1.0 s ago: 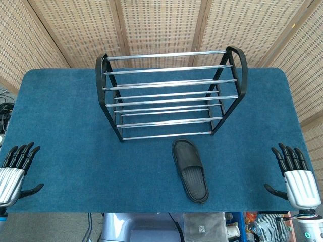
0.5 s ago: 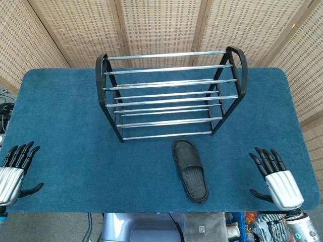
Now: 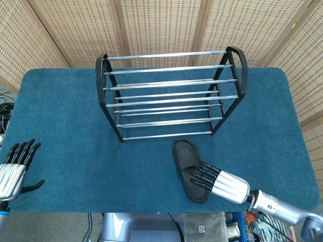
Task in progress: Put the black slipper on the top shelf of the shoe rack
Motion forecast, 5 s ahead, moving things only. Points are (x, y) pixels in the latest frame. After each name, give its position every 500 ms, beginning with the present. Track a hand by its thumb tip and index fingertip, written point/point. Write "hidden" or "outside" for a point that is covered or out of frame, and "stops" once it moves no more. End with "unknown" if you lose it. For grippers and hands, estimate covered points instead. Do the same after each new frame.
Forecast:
black slipper: (190, 170) (190, 170) (189, 170) (185, 168) (184, 168) (184, 168) (186, 169) (194, 168) (195, 173) (194, 137) (193, 109)
right robot hand: (204, 192)/(190, 179) (194, 195)/(180, 190) (191, 193)/(177, 188) (179, 193)/(163, 189) (175, 192)/(161, 186) (175, 192)/(164, 186) (177, 193)/(168, 190) (188, 196)/(178, 194) (193, 209)/(184, 210) (186, 168)/(177, 166) (182, 144)/(173, 142)

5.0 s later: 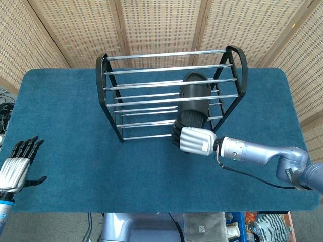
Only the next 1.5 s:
black slipper: (193, 109) (194, 95) (196, 92) (190, 96)
right robot hand: (182, 144)/(173, 142) (181, 130)/(171, 127) (184, 131)/(172, 124) (185, 139)/(171, 131)

